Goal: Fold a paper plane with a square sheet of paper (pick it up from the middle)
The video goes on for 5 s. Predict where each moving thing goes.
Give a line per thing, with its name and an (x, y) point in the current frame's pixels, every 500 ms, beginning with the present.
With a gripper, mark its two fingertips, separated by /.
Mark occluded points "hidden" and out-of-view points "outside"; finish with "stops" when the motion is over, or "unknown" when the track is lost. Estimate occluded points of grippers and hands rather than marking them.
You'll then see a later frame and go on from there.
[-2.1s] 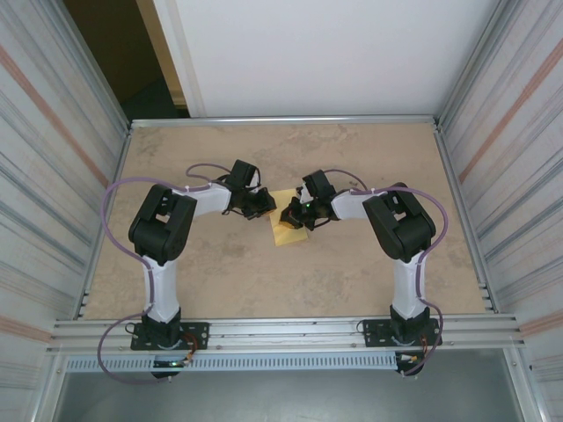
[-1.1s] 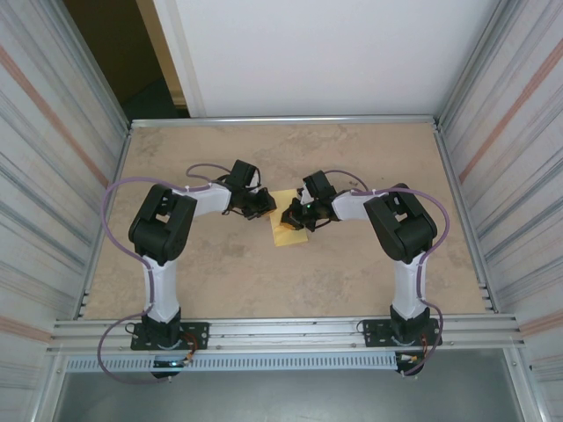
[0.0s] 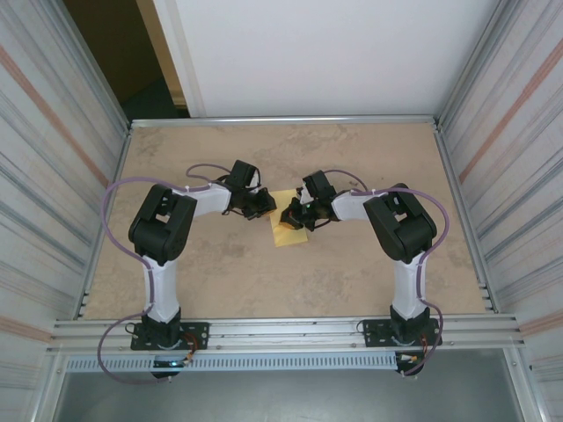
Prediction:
robot's left gripper: (273, 211)/(275, 210) (270, 210)/(273, 209) (254, 207)/(258, 205) (273, 216)/(274, 216) (277, 219)/(277, 219) stops
robot's right gripper: (280, 222)/(280, 222) (280, 222)/(281, 223) (274, 216)/(281, 221) (281, 223)/(281, 223) (281, 223)/(281, 223) (281, 223)/(281, 223) (289, 211)/(290, 211) (283, 224)/(283, 224) (285, 225)/(286, 225) (289, 216)/(289, 217) (288, 221)/(288, 221)

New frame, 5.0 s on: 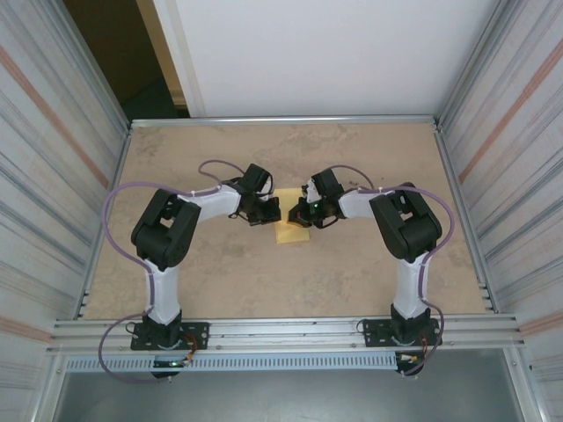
robot's left gripper: (278, 220)/(278, 220) (280, 215)/(280, 215) (289, 230)/(289, 230) (287, 235)/(287, 235) (284, 237)/(284, 237) stops

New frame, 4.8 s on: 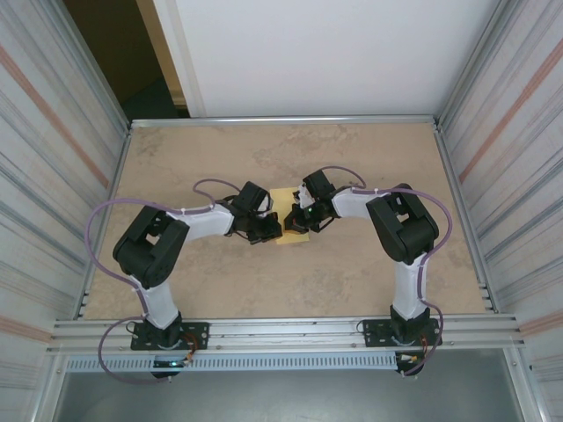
robot's right gripper: (284, 230)/(285, 230) (285, 230)/(285, 230) (284, 230)/(284, 230) (284, 230)/(284, 230) (285, 228)/(285, 228) (283, 229)/(283, 229) (306, 201)/(306, 201) (298, 208)/(298, 208) (288, 220)/(289, 220) stops

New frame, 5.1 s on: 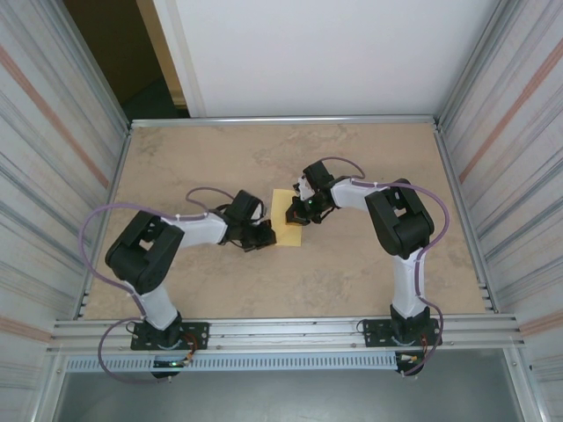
robot's left gripper: (275, 243)/(275, 243) (273, 236)/(273, 236) (280, 224)/(280, 224) (277, 226)/(277, 226) (275, 227)/(276, 227) (275, 227)/(275, 227) stops
robot's right gripper: (287, 222)/(288, 222) (287, 220)/(288, 221) (296, 211)/(302, 215) (289, 212)/(293, 215) (290, 218)/(293, 220) (309, 205)/(313, 207) (292, 218)/(300, 224) (292, 219)/(297, 223) (288, 215)/(292, 218) (291, 218)/(295, 222) (286, 218)/(290, 221)

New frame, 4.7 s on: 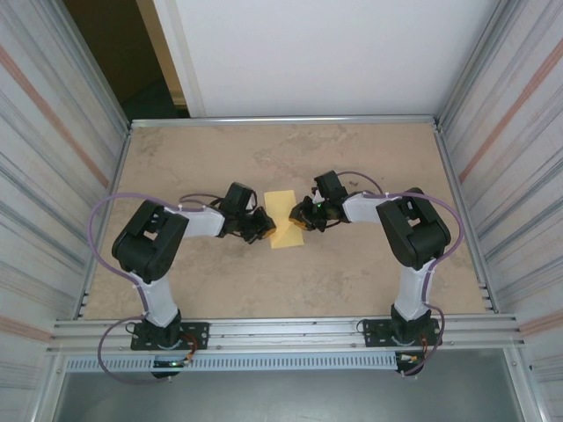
folded yellow paper: (283, 219) (282, 219) (281, 220) (286, 205) (292, 191) (291, 183) (289, 176) (287, 171) (278, 173) (253, 178) (253, 206)
robot's left gripper: (274, 230)/(275, 229) (272, 230)/(273, 229) (272, 230)/(273, 229) (272, 229)/(273, 228) (255, 210)/(259, 204) (262, 201)/(272, 190) (278, 187)/(283, 181) (280, 184)/(281, 183) (274, 188)/(275, 188) (245, 189)/(246, 189) (261, 202)/(262, 203)
robot's right gripper: (290, 218)/(295, 222) (285, 218)/(289, 221) (284, 220)/(288, 224) (282, 221)/(284, 223) (294, 199)/(294, 199) (293, 173)/(293, 174) (290, 170)/(290, 170) (291, 168)/(292, 171) (314, 162)/(322, 172) (331, 173)/(344, 183) (353, 180)/(365, 193)

